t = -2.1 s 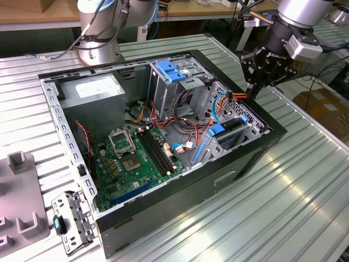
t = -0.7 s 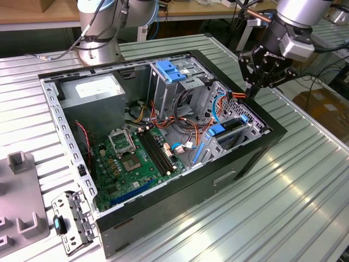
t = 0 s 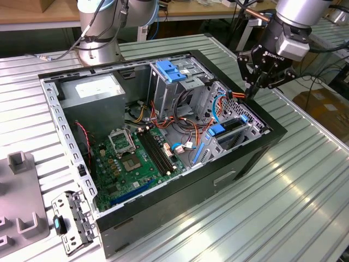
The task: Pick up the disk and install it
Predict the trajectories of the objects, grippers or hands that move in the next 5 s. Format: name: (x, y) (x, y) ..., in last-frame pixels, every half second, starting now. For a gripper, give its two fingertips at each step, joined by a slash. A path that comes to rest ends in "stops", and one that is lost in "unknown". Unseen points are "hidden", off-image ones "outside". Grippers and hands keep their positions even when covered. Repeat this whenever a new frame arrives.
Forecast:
black SATA power plug with orange wires: (246, 97) (245, 97) (244, 97) (243, 98) (243, 98) (242, 98) (241, 98) (240, 99) (239, 99) stops
gripper: (248, 95)/(251, 95) (246, 95)/(249, 96) (246, 96)/(249, 97) (246, 96)/(248, 97) (245, 96)/(248, 97) (245, 96)/(248, 97) (244, 96)/(246, 98) (244, 97)/(246, 98) (244, 97)/(246, 98) (244, 97)/(246, 99) (241, 98)/(243, 100)

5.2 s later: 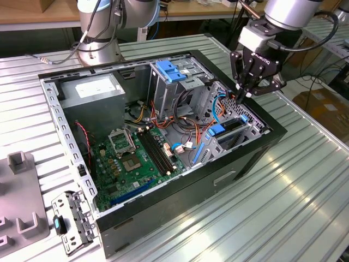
black SATA power plug with orange wires: (237, 100) (236, 102) (235, 104) (233, 106) (232, 108) (232, 109) (232, 109) (232, 110) (232, 112) stops
gripper: (239, 99)/(241, 100) (240, 102)/(242, 104) (237, 105)/(239, 107) (236, 107)/(238, 109) (236, 107)/(238, 109) (236, 107)/(238, 109) (236, 107)/(238, 109) (236, 110)/(238, 112) (236, 111)/(237, 113) (236, 113)/(238, 115) (235, 114)/(237, 116)

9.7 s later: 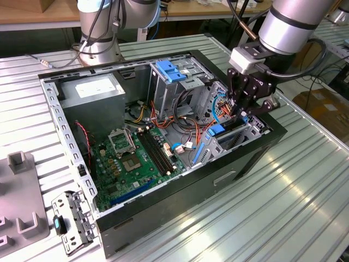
gripper: (234, 114)/(238, 118) (235, 114)/(237, 117) (236, 115)/(236, 116) (236, 116)/(236, 116) (236, 116)/(236, 116) (236, 116)/(236, 116) (233, 117)/(234, 117) (232, 117)/(233, 117) (236, 109)/(236, 109) (239, 104)/(239, 104) (239, 100)/(240, 100)

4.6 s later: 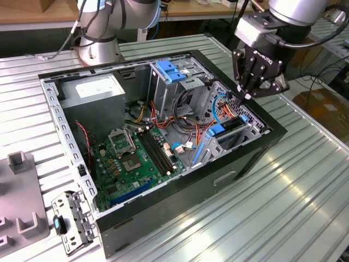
gripper: (240, 103)/(240, 103) (239, 99)/(239, 99) (236, 95)/(236, 95) (233, 92)/(233, 92) (230, 92)/(230, 92) (229, 93)/(231, 95) (228, 92)/(232, 96) (229, 89)/(233, 93) (228, 91)/(232, 95) (226, 94)/(231, 98) (227, 97)/(229, 99)

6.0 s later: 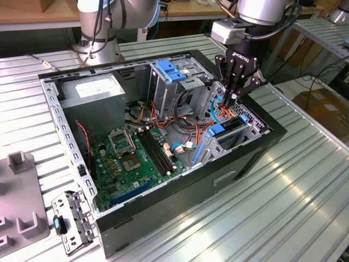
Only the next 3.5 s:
SATA data plug with blue cable: (225, 103) (226, 104) (226, 106) (226, 108) (227, 110) stops
gripper: (227, 102)/(229, 104) (227, 105)/(228, 106) (225, 106)/(227, 107) (225, 108)/(227, 109) (229, 111)/(230, 112) (230, 112)/(232, 114) stops

